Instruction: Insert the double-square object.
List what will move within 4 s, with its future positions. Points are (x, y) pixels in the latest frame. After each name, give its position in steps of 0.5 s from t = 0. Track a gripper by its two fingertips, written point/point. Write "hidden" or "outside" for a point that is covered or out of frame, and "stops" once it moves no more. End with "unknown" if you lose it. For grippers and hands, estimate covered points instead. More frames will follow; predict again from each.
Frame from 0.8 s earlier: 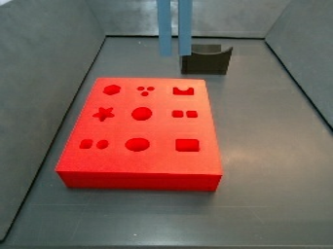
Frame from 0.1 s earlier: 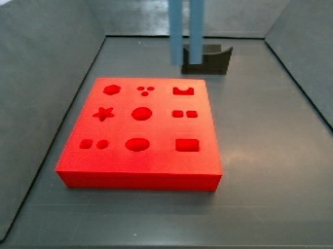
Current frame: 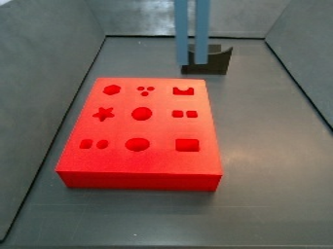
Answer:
blue two-pronged double-square peg: (192, 2) (213, 6) (205, 26) (193, 51) (194, 68) (190, 68) (187, 75) (185, 86) (182, 98)
robot gripper: outside outside outside (174, 40)/(213, 34) (177, 59)/(213, 55) (173, 59)/(210, 56) (171, 66)/(206, 63) (169, 77)/(203, 75) (167, 87)/(199, 87)

